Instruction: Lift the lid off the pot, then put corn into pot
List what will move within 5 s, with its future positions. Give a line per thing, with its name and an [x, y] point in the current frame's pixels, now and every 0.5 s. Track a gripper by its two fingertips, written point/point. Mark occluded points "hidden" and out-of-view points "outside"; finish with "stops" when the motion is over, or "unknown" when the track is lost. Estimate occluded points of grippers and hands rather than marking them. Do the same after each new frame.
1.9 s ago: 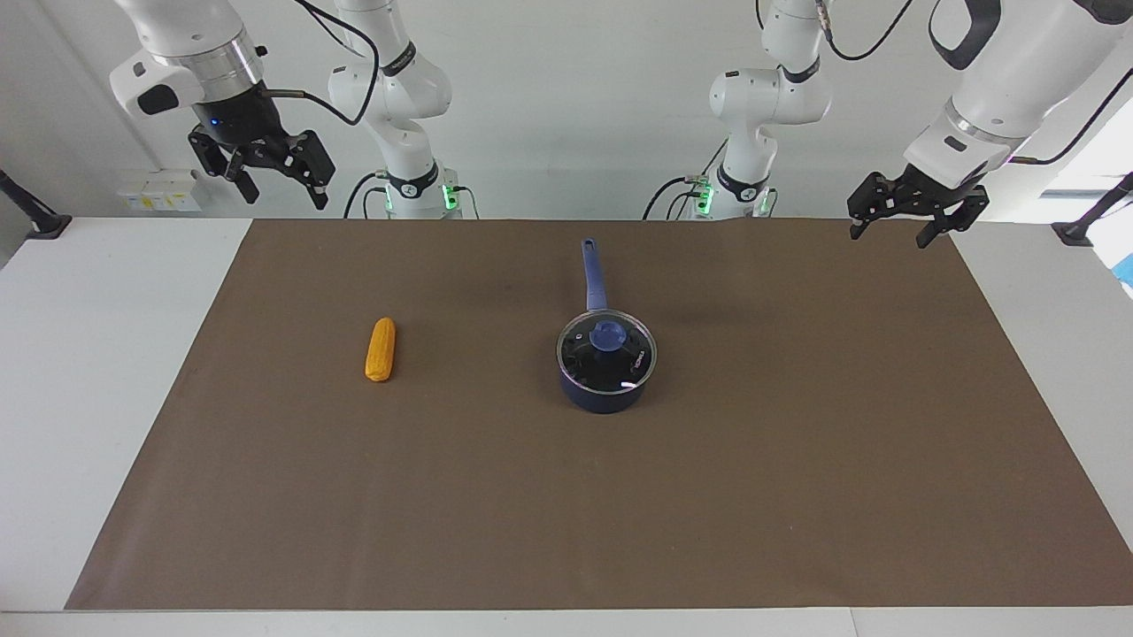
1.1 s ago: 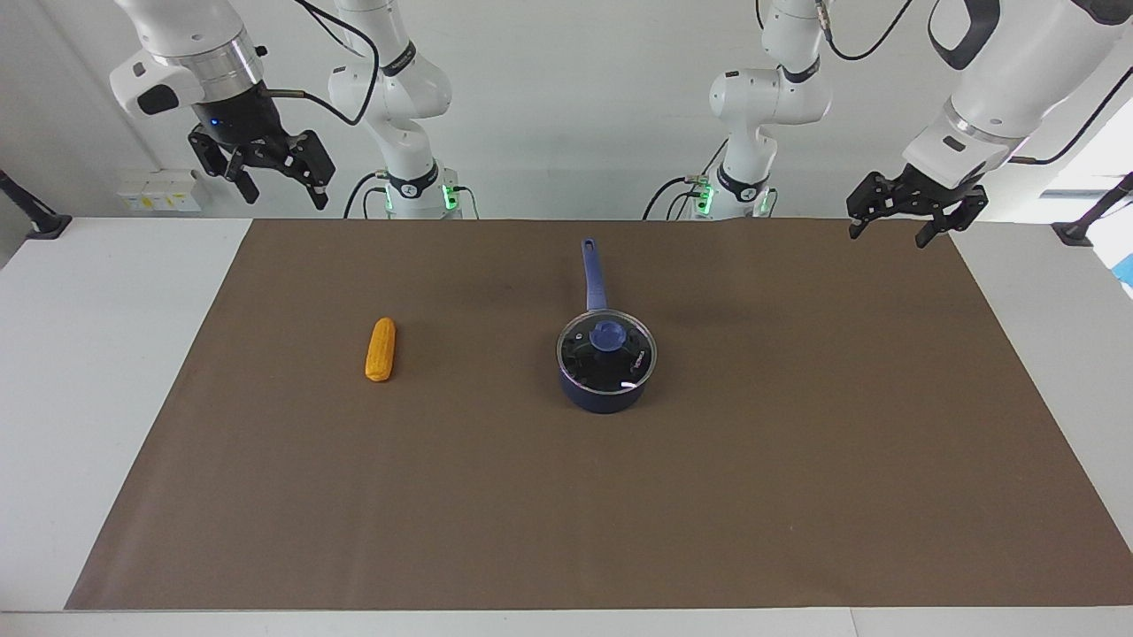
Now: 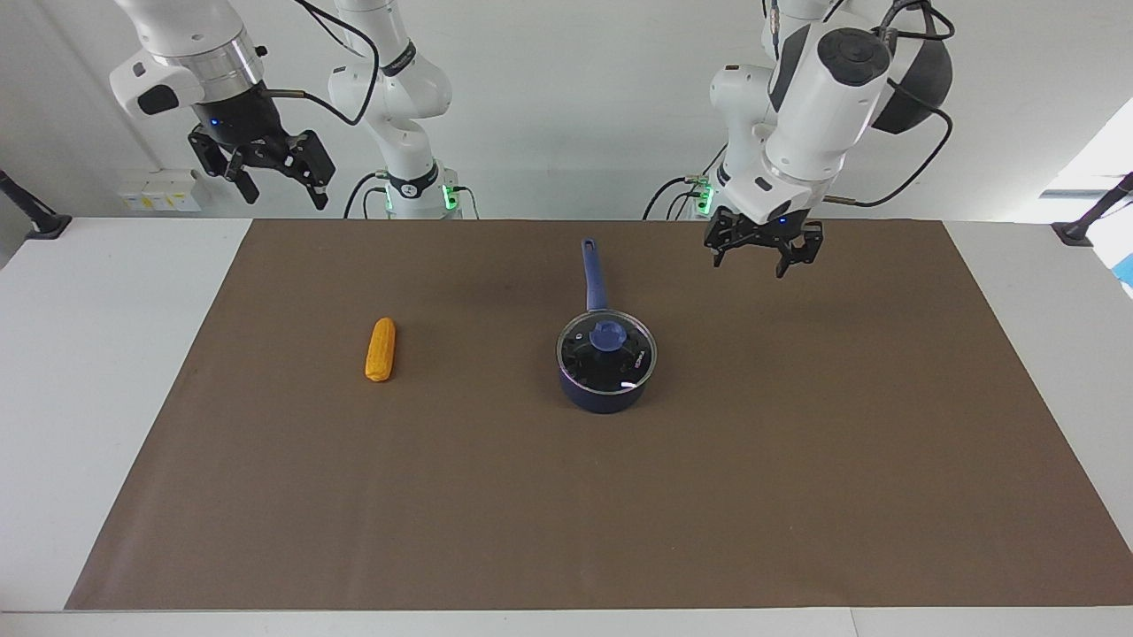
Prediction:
glass lid with blue knob: [607, 350] [607, 350] [607, 350] [607, 350] [607, 350] [604, 350] [617, 349] [678, 348] [741, 344] [781, 334] [801, 333]
robot's left gripper: [723, 264]/[781, 273] [633, 318]/[686, 325] [591, 339]/[643, 345] [582, 341]/[633, 345] [588, 344]/[629, 344] [593, 345]/[626, 345] [608, 340]/[642, 339] [673, 343]/[708, 338] [734, 339]/[767, 332] [773, 330]/[804, 324] [795, 330]/[825, 324]
robot's right gripper: [256, 198]/[320, 205] [255, 198]/[320, 205] [255, 198]/[320, 205] [248, 198]/[312, 205] [248, 198]/[312, 205] [256, 199]/[318, 206] [274, 228]/[333, 234] [305, 284]/[359, 283] [326, 327]/[376, 323] [342, 352]/[389, 347] [366, 353]/[388, 350]

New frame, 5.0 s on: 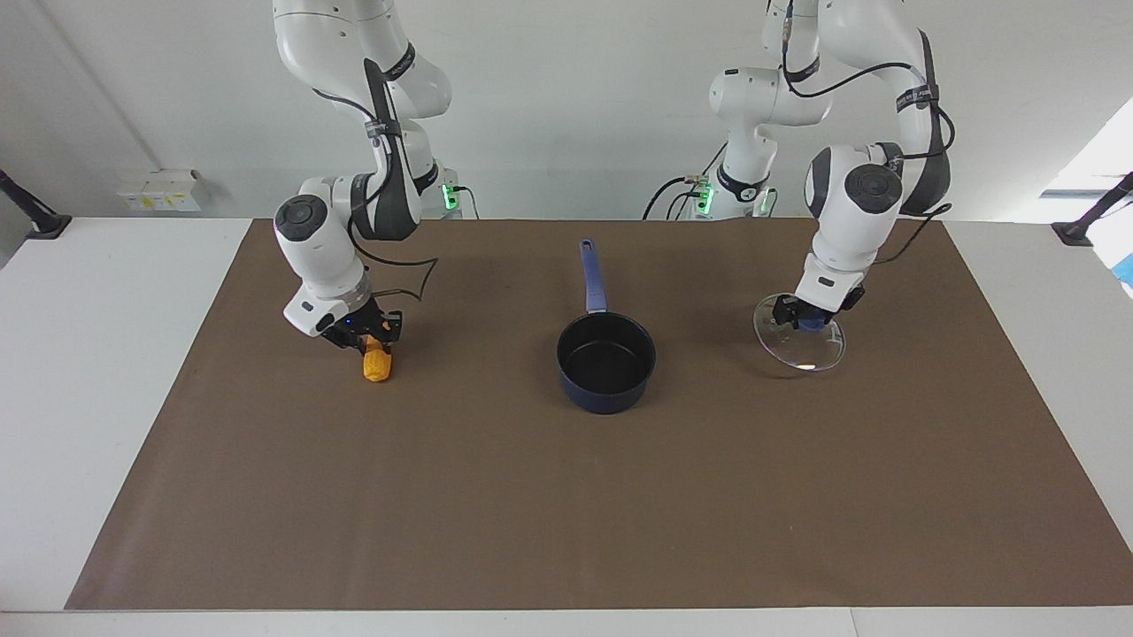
yellow corn cob: [377, 350] [379, 350] [393, 326] [498, 323] [555, 327] [589, 343] [609, 356] [607, 359] stops
robot's left gripper: [793, 329]/[823, 323] [808, 334]/[837, 328] [810, 337]/[856, 328] [807, 349]/[856, 340] [814, 317]/[869, 315] [833, 273]/[894, 275] [851, 246]/[914, 248] stops
robot's right gripper: [363, 353]/[388, 350] [370, 353]/[388, 351] [380, 330]/[400, 326] [489, 303]/[510, 299] [566, 333]/[586, 331] [595, 344]/[614, 342] [596, 356]/[614, 355] [593, 360]/[611, 358] [587, 360]/[615, 357] [568, 353]/[609, 351] [440, 332]/[494, 340]

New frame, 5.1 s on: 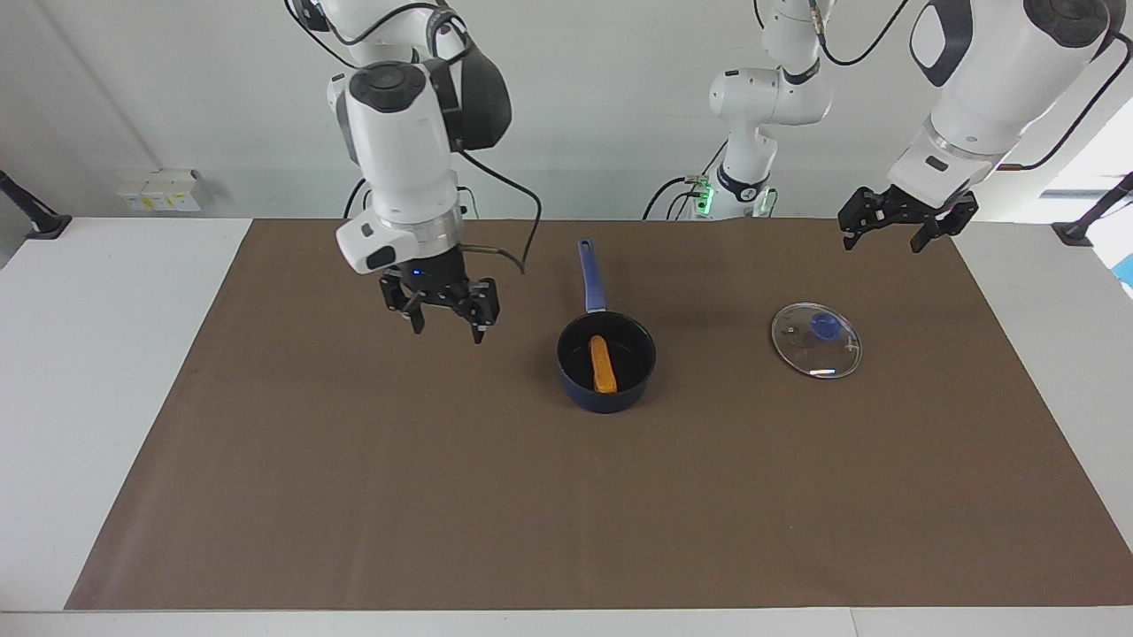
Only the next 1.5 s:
robot's right gripper: [407, 327]/[462, 338] [301, 262]/[357, 279] [270, 235]/[326, 251] [261, 236]/[318, 252]

